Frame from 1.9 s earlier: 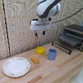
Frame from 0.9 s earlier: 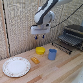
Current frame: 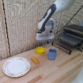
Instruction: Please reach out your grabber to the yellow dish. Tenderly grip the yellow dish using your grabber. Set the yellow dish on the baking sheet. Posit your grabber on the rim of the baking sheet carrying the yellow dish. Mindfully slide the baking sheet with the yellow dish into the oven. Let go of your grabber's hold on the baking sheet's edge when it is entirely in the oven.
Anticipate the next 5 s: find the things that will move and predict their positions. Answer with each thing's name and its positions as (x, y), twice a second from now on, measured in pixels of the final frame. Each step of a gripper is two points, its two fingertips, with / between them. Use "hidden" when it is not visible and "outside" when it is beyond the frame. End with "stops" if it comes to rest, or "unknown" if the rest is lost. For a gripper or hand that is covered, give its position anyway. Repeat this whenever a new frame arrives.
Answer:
yellow dish: (40, 51) (40, 51) (40, 51) (39, 50) (38, 49) (40, 43) (43, 35) (48, 28) (54, 23) (59, 23) (67, 25)
gripper: (48, 43)/(42, 44) (47, 47)/(41, 48) (47, 50)/(41, 51) (46, 50)/(41, 51) (43, 50)/(43, 50) (44, 44)/(44, 44) (48, 36)/(47, 36) (53, 29)/(53, 29) (59, 24)/(59, 24) (65, 24)/(64, 24) (73, 25)/(73, 25)

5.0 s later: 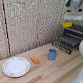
yellow dish: (67, 25) (70, 29) (70, 32) (69, 34) (68, 35) (68, 37) stops
gripper: (73, 25)/(73, 25) (76, 29)/(76, 29) (76, 32)/(76, 32) (74, 35)/(74, 35) (74, 36)/(73, 36) (76, 36)/(72, 35) (81, 30)/(73, 30) (77, 27)/(70, 27) (75, 23)/(68, 23) (76, 19)/(68, 19) (76, 17)/(68, 18)

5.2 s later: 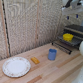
gripper: (77, 17)/(69, 19) (80, 16)/(71, 19) (77, 18)/(69, 22) (73, 20)/(66, 24) (70, 23)/(64, 27) (69, 24)/(63, 29) (66, 26)/(62, 31) (63, 31)/(60, 36) (62, 34)/(60, 39) (63, 36)/(61, 42) (65, 37)/(62, 42)

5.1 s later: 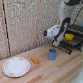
yellow dish: (69, 37) (69, 37) (69, 37) (70, 37) (71, 36) (72, 35) (73, 35) (74, 35) (75, 34) (76, 34) (76, 34)
metal baking sheet: (71, 39) (71, 39) (71, 39) (72, 39) (73, 38) (74, 37) (75, 37) (76, 37) (77, 36) (77, 36) (78, 36)
gripper: (65, 37)/(62, 42) (64, 39)/(63, 41) (64, 41)/(64, 42) (64, 41)/(64, 41) (66, 39)/(66, 39) (68, 39)/(67, 39) (68, 39)/(68, 39) (69, 38)/(69, 38) (70, 38)/(69, 39) (71, 35)/(67, 38) (70, 34)/(65, 37)

